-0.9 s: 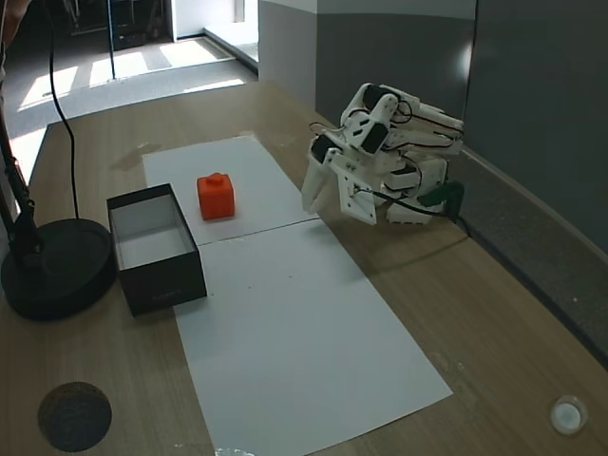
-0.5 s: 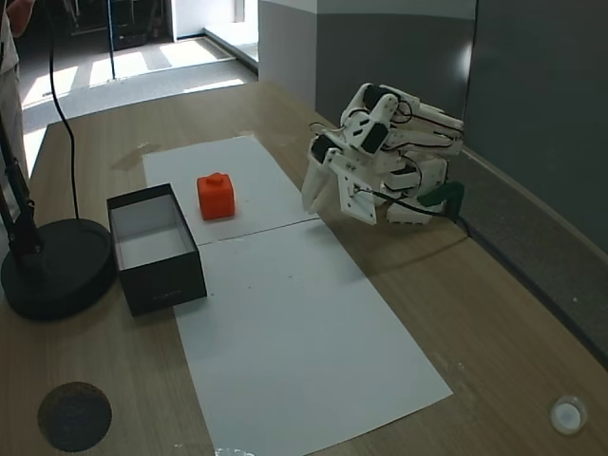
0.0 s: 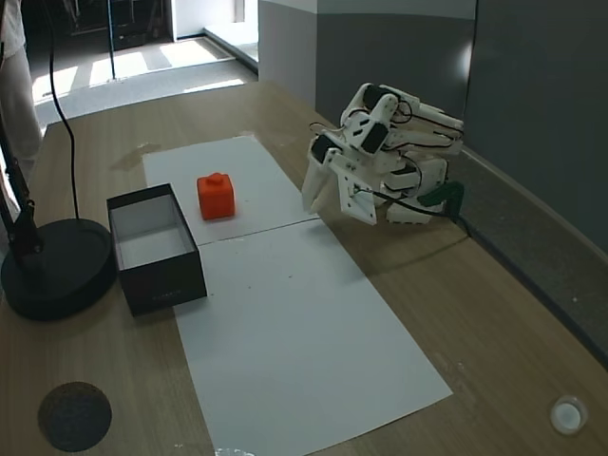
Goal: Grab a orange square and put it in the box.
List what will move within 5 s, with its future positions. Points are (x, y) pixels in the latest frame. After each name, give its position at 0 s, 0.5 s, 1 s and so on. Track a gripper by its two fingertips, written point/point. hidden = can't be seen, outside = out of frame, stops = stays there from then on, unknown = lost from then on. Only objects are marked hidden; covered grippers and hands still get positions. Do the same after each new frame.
orange cube: (216, 196) (216, 196) (216, 196) (216, 196) (216, 196) (212, 193) (196, 179) (177, 156) (168, 192) (167, 239) (167, 249)
white robot gripper: (305, 208)/(311, 212) (265, 155)/(286, 180) (228, 138)/(265, 167) (203, 165)/(249, 180) (192, 181)/(238, 191) (189, 192)/(228, 197) (177, 179)/(212, 186) (157, 153)/(194, 163) (143, 189)/(186, 198) (147, 198)/(191, 206) (217, 148)/(244, 157)

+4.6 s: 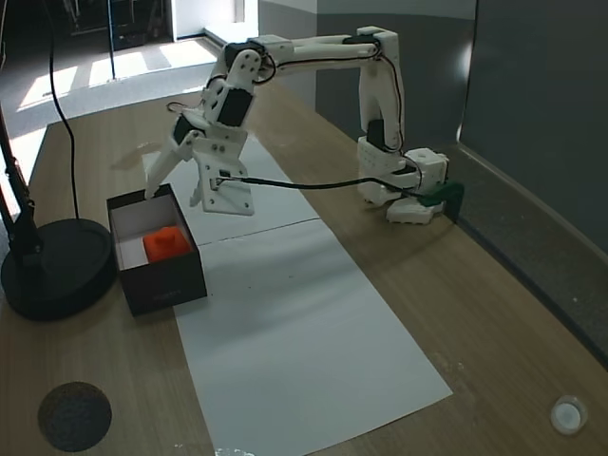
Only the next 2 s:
white robot gripper: (148, 198)/(192, 205) (234, 136)/(257, 144) (319, 74)/(322, 84) (300, 136)/(304, 144) (280, 199)/(286, 204)

